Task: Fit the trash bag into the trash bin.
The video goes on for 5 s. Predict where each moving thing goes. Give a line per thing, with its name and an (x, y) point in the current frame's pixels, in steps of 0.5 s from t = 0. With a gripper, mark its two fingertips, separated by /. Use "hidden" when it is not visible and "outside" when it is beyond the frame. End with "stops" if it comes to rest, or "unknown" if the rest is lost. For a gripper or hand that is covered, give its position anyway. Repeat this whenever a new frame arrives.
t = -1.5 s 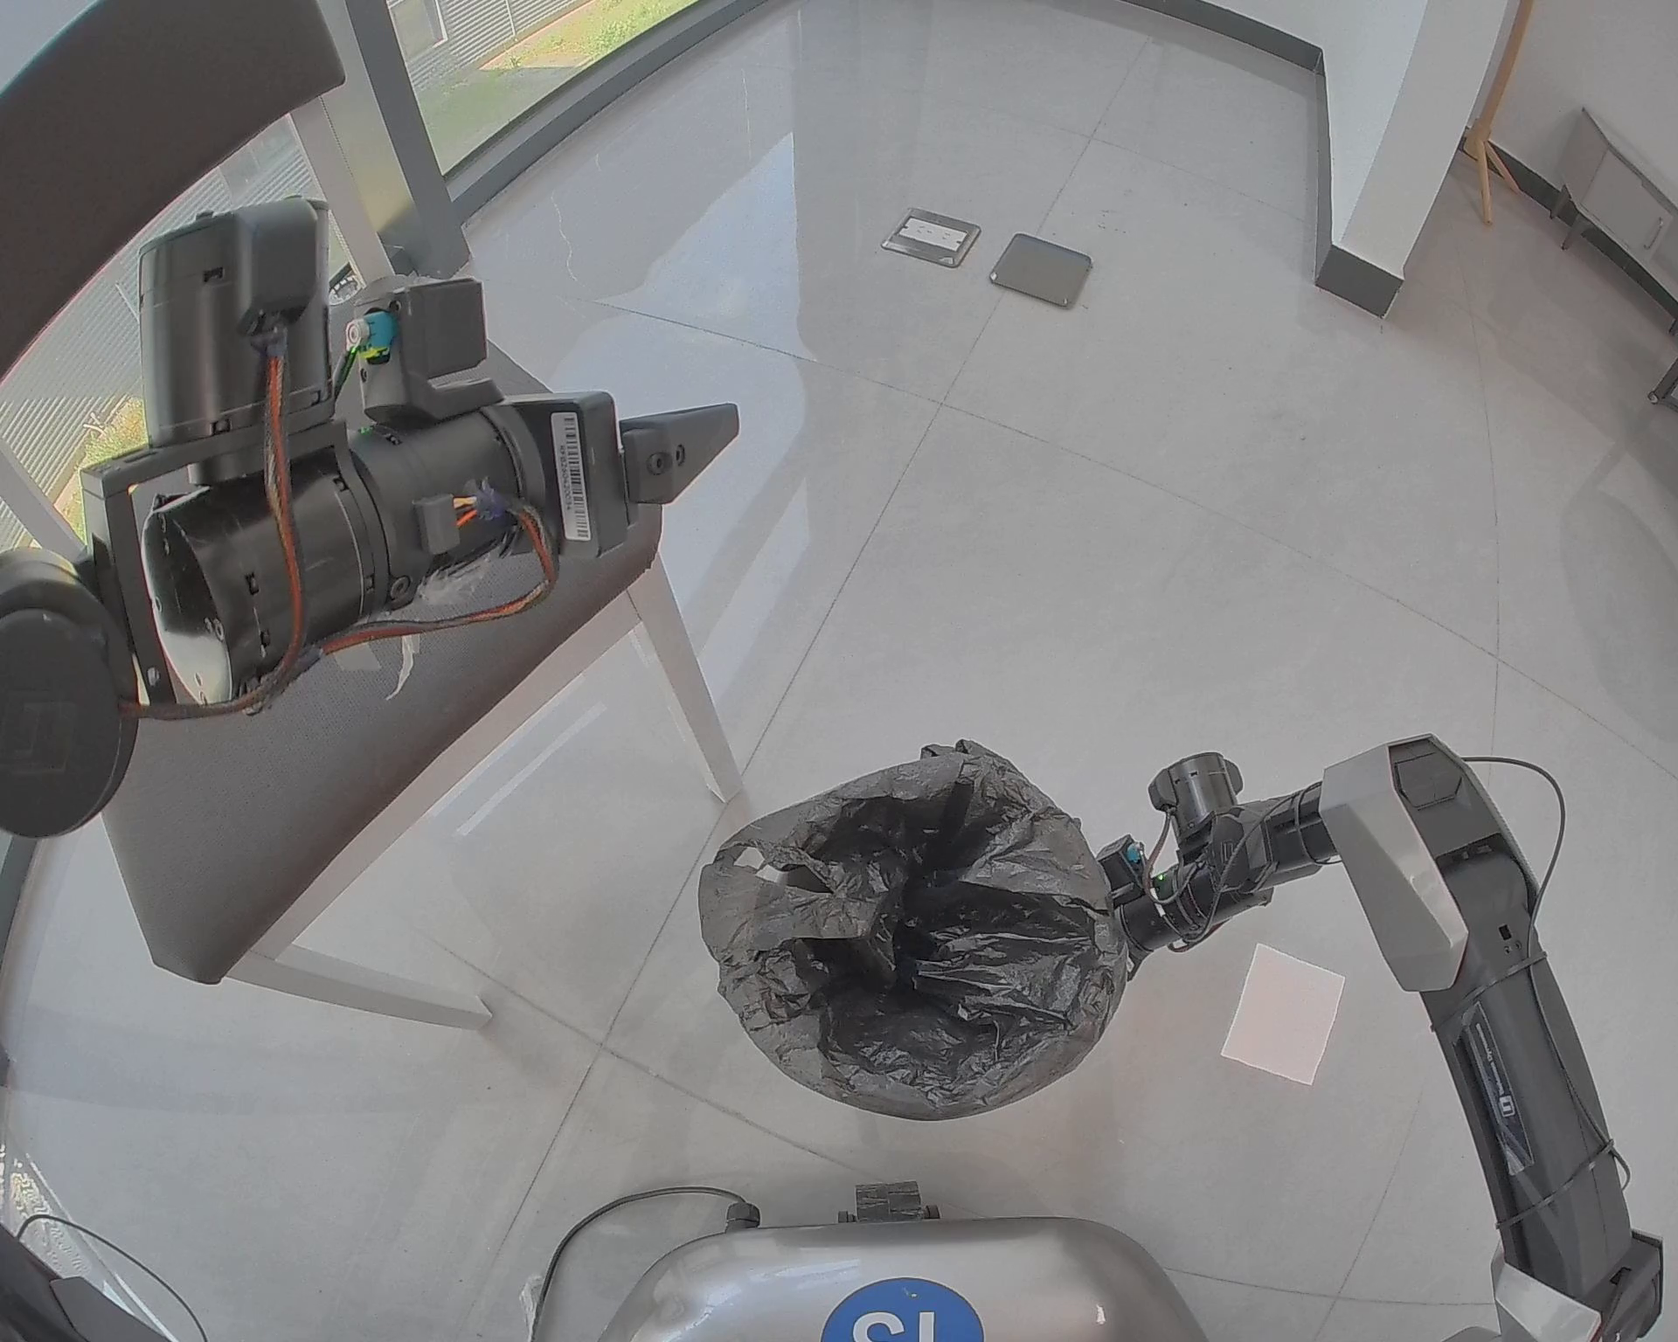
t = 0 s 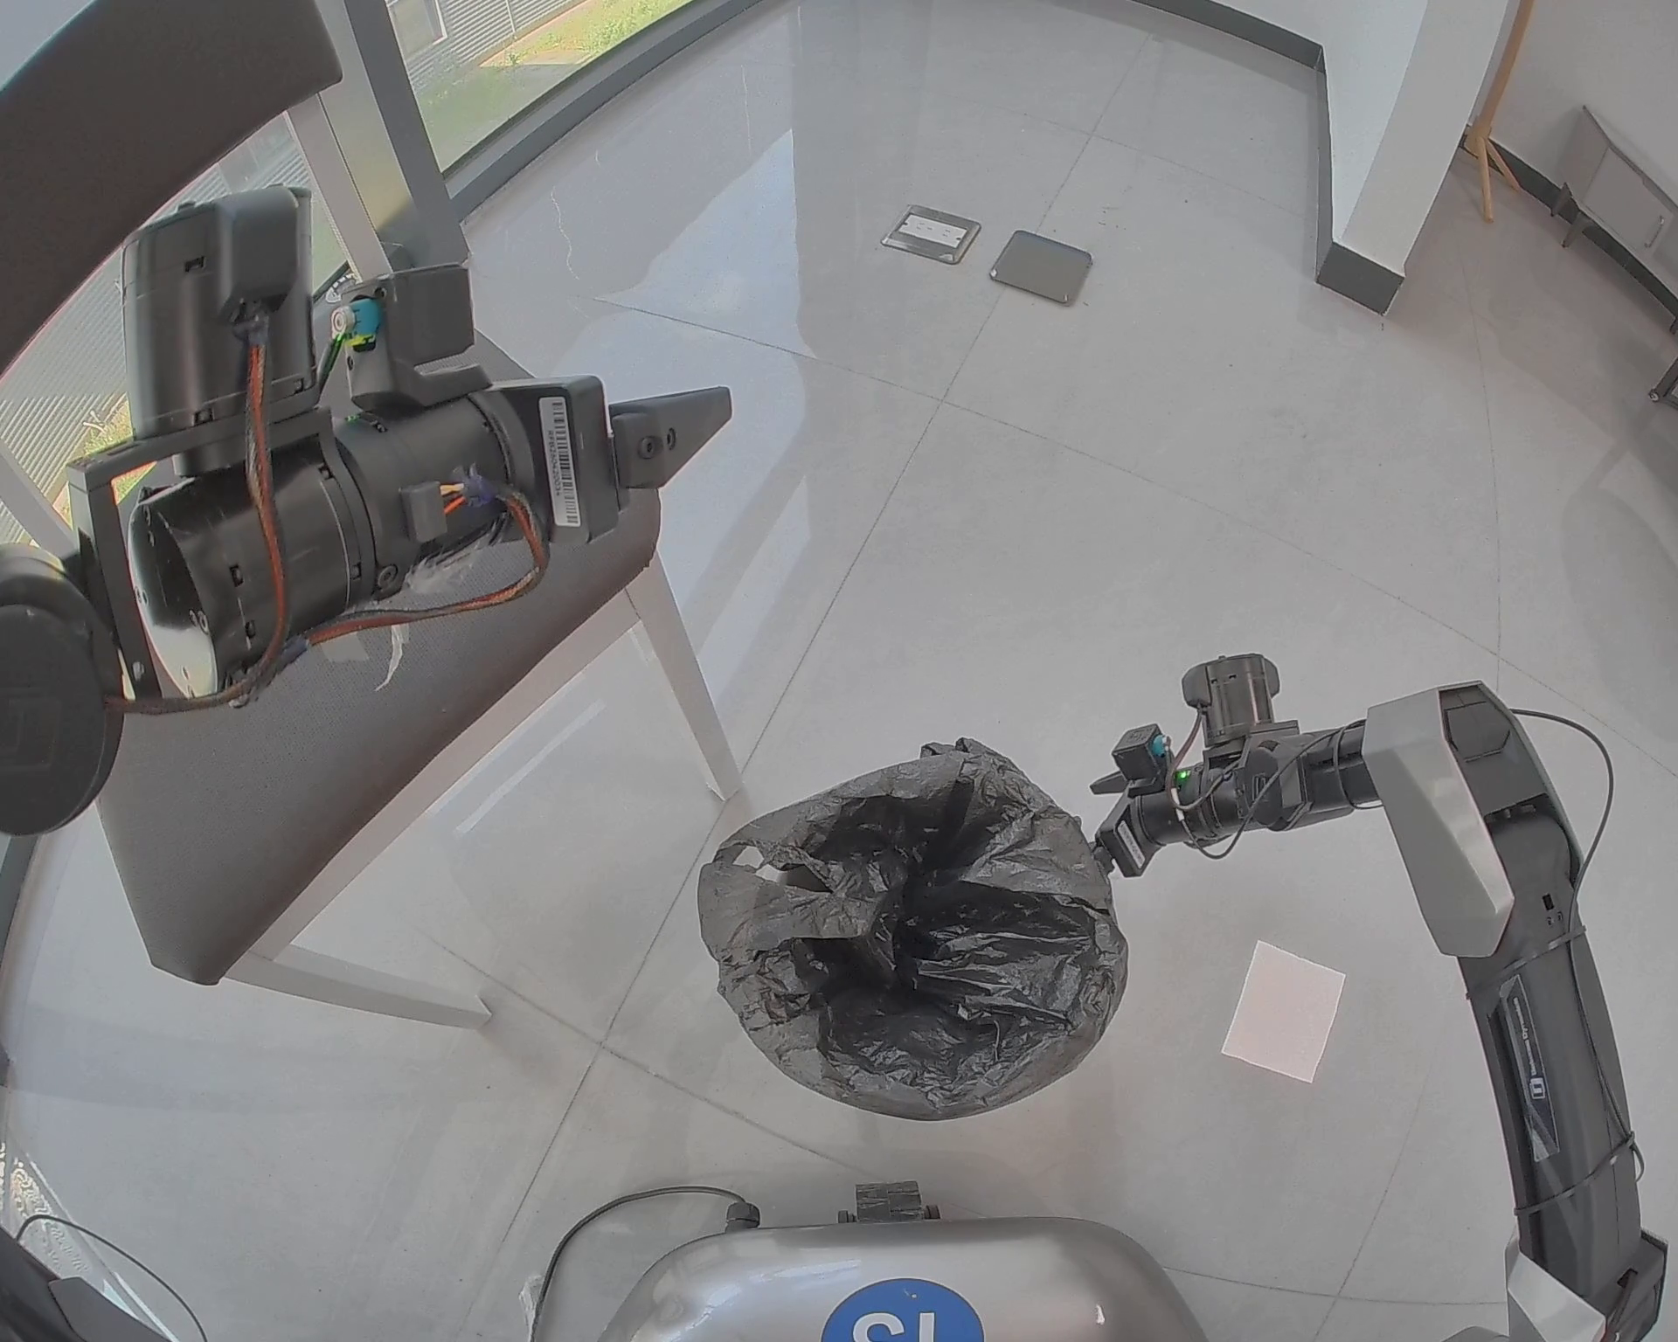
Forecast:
crumpled black and white plastic bag bundle: (1002, 815) (999, 815) (990, 813) (986, 811) (986, 805) (1072, 692) (1156, 614) (1017, 724) (955, 869) (918, 902) (881, 936)
robot's left gripper: (547, 419)/(727, 422) (547, 420)/(727, 423) (543, 428)/(722, 431) (543, 422)/(722, 425) (541, 420)/(720, 422) (544, 453)/(722, 461) (515, 542)/(685, 564) (378, 525)/(528, 545) (294, 442)/(437, 441) (271, 426)/(412, 421) (279, 422)/(419, 417)
robot's right gripper: (1040, 861)/(1090, 794) (1031, 918)/(1078, 853) (1023, 915)/(1069, 847) (1027, 895)/(1059, 847) (1049, 853)/(1052, 849) (1141, 744)/(1143, 740) (1255, 650)/(1258, 645) (1137, 818)/(1139, 810) (1087, 933)/(1089, 924) (1033, 934)/(1035, 926) (993, 988)/(1019, 890)

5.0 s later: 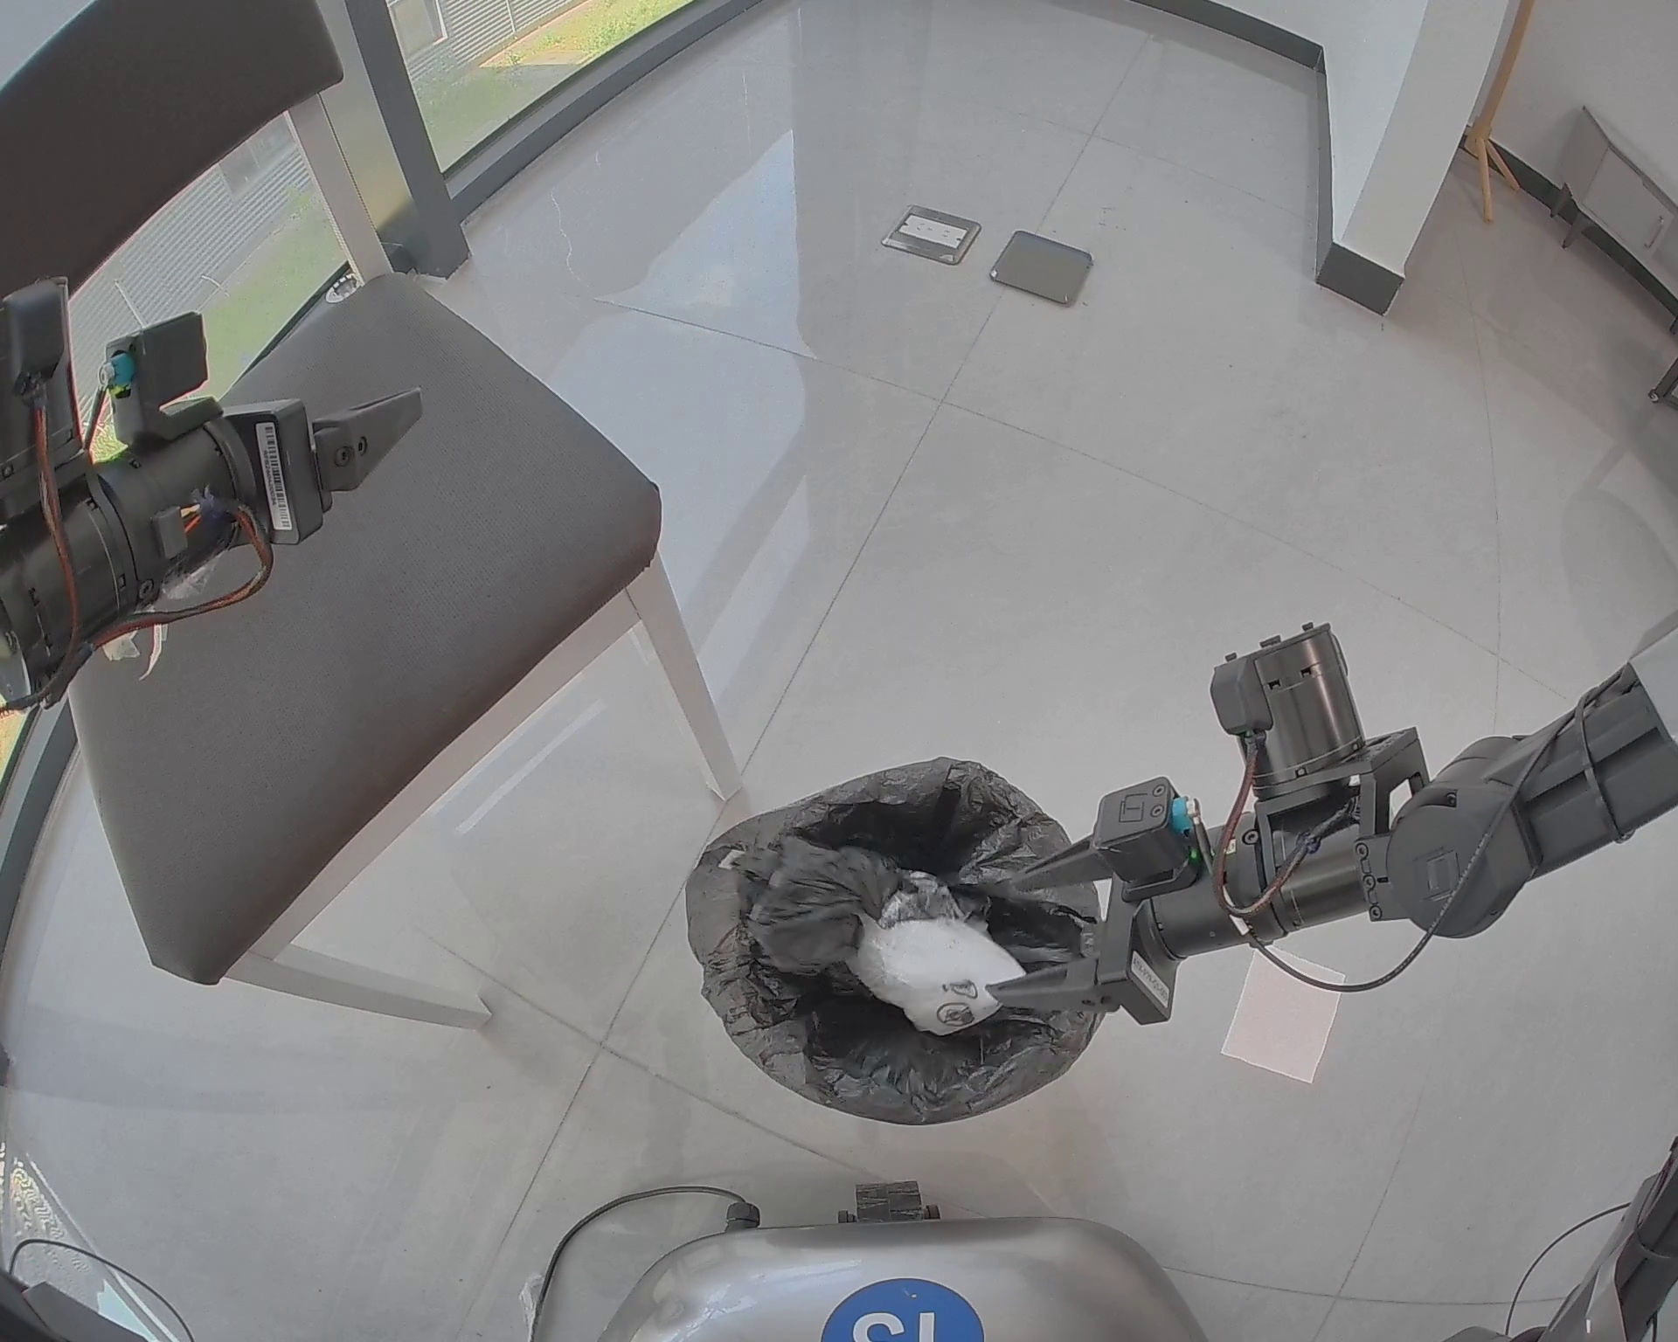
robot's left gripper: (279, 422)/(419, 417) (290, 429)/(432, 427) (375, 516)/(527, 556) (273, 590)/(426, 632) outside/(71, 796) outside outside outside (28, 1092)/(143, 1144) (86, 1126)/(207, 1189) (85, 1125)/(206, 1188)
robot's right gripper: (993, 988)/(1019, 890) (990, 991)/(1033, 848) (1152, 784)/(1238, 672) (1406, 672)/(1512, 603) outside outside outside outside (1643, 1071)/outside (1570, 1140)/(1661, 1067) (1579, 1130)/(1665, 1066)

